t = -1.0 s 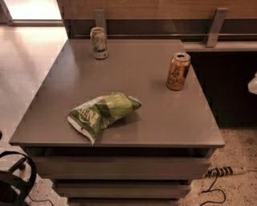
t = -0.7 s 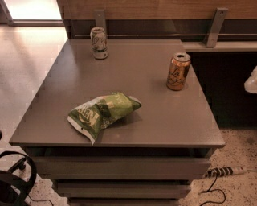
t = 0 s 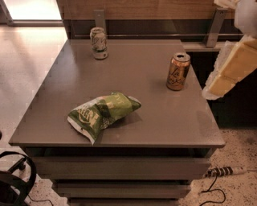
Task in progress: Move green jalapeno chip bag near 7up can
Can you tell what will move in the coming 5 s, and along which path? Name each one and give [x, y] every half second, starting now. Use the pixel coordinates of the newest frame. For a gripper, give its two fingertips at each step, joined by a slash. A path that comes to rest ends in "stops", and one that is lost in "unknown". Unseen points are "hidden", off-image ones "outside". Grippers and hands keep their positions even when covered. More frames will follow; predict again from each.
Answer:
robot gripper: [208, 96]/[216, 2] [195, 103]/[197, 18] [182, 110]/[178, 35] [168, 114]/[159, 47] [153, 111]/[142, 49] [143, 115]/[132, 58] [134, 120]/[123, 66] [124, 127]/[114, 73] [115, 130]/[107, 87] [112, 123]/[106, 97] [112, 120]/[108, 98]

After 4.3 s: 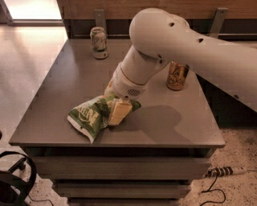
green jalapeno chip bag: [102, 114] [103, 112] [104, 111] [106, 105] [110, 91] [117, 80] [124, 72] [128, 65] [127, 59] [127, 52] [125, 49]
robot gripper: [112, 124]/[106, 97] [112, 121]/[107, 98] [112, 118]/[109, 98] [114, 112]/[111, 94] [118, 99]/[115, 82] [124, 87]/[121, 72] [130, 78]/[128, 64] [134, 72]/[132, 59] [134, 66]/[131, 54] [133, 60]/[130, 48] [130, 56]/[128, 46]

